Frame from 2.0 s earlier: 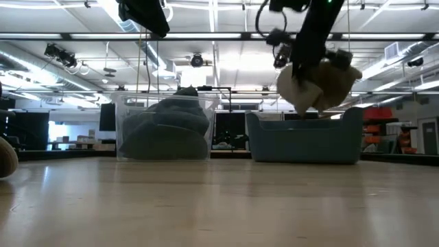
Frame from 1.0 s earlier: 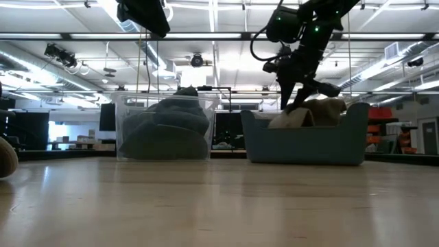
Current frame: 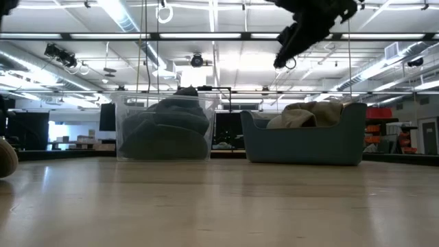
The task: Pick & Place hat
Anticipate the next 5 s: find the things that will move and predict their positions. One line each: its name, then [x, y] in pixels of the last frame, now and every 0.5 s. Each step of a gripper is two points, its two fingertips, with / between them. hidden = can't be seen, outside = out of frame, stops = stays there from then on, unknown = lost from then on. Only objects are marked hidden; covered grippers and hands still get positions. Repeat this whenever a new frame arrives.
tan beanie with white tag: [1, 157] [1, 157] [2, 157] [14, 152] [51, 139] [184, 125] [205, 129] [215, 133] [245, 95] [296, 53] [303, 71]
robot's left gripper: outside outside outside outside [8, 102]/[7, 102] [162, 95]/[162, 96] [190, 96]/[189, 96] [198, 100]/[194, 102] [199, 59]/[187, 67] [181, 39]/[182, 41] [163, 25]/[165, 26]
robot's right gripper: [284, 59]/[278, 62] [258, 30]/[245, 39] [254, 42]/[236, 50] [243, 30]/[227, 37] [231, 3]/[210, 12] [204, 60]/[187, 67] [217, 120]/[209, 121] [215, 122]/[214, 123] [230, 100]/[230, 100] [280, 39]/[281, 40] [288, 70]/[289, 70]

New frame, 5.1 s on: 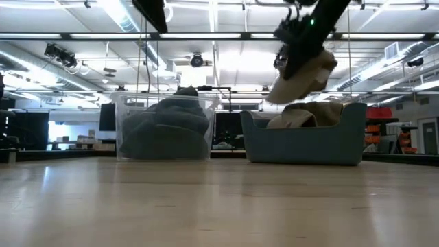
tan knit hat: [307, 121] [308, 123] [309, 123] [309, 123] [309, 123] [310, 125] [311, 125] [318, 124] [324, 123] [324, 123] [334, 121]
tan beanie with white tag: [302, 78] [296, 107] [295, 109] [292, 107] [282, 108] [283, 115] [287, 119] [290, 114] [292, 109] [292, 109] [296, 110]
blue plastic bin: [304, 137] [304, 137] [304, 137] [304, 137] [304, 137] [304, 137] [304, 137] [309, 137] [312, 137] [312, 137] [318, 137]
robot's left gripper: [163, 32]/[165, 31] [179, 70]/[181, 69] [179, 71]/[182, 69] [179, 71]/[182, 69] [182, 69]/[185, 67] [183, 68]/[185, 66] [182, 68]/[185, 67] [184, 66]/[187, 64] [184, 62]/[187, 59] stops
robot's right gripper: [284, 77]/[285, 78] [278, 115]/[279, 115] [276, 112]/[281, 114] [294, 82]/[301, 87] [274, 40]/[275, 41] [274, 105]/[274, 105] [289, 138]/[289, 138] [290, 101]/[290, 101] [308, 98]/[308, 98] [286, 91]/[286, 91] [293, 137]/[293, 137]

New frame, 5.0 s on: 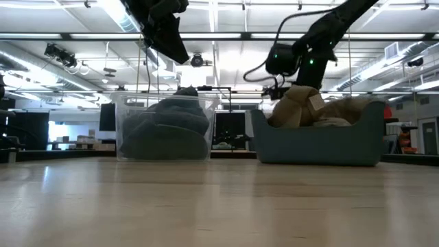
tan knit hat: [334, 121] [345, 120] [346, 120] [343, 121] [338, 125] [334, 129] [331, 132] stops
robot's left gripper: [183, 62]/[187, 60] [183, 63]/[187, 60] [183, 63]/[187, 60] [183, 63]/[187, 60] [183, 63]/[187, 60] [186, 59]/[189, 56] [175, 22]/[178, 16] [159, 47]/[158, 38] [146, 62]/[143, 54] [136, 73]/[132, 67] [135, 71]/[131, 66]
robot's right gripper: [293, 137]/[293, 137] [290, 131]/[290, 131] [330, 104]/[330, 104] [326, 111]/[326, 111] [321, 128]/[321, 128] [312, 105]/[312, 105] [298, 39]/[298, 39] [302, 46]/[302, 46] [323, 49]/[323, 49] [334, 63]/[334, 63] [336, 61]/[336, 61]

